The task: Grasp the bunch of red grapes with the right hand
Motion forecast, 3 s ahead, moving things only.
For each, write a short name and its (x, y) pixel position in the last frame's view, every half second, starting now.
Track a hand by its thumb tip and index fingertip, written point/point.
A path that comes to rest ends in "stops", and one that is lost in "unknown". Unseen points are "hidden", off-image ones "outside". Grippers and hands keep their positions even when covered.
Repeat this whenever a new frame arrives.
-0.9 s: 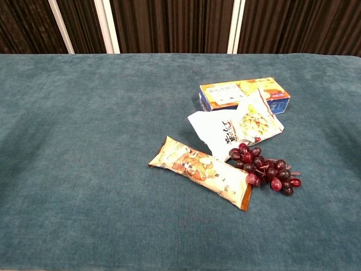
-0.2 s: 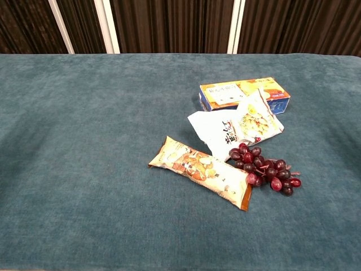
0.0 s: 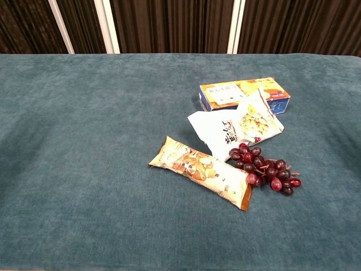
bunch of red grapes: (264, 168) (264, 168) (264, 168) (264, 168) (263, 168) (263, 168) (267, 161)
right robot hand: outside outside (325, 169)/(298, 108) (281, 181)/(262, 129) (257, 182)/(246, 145) (249, 179)/(243, 145) (254, 161)/(249, 135)

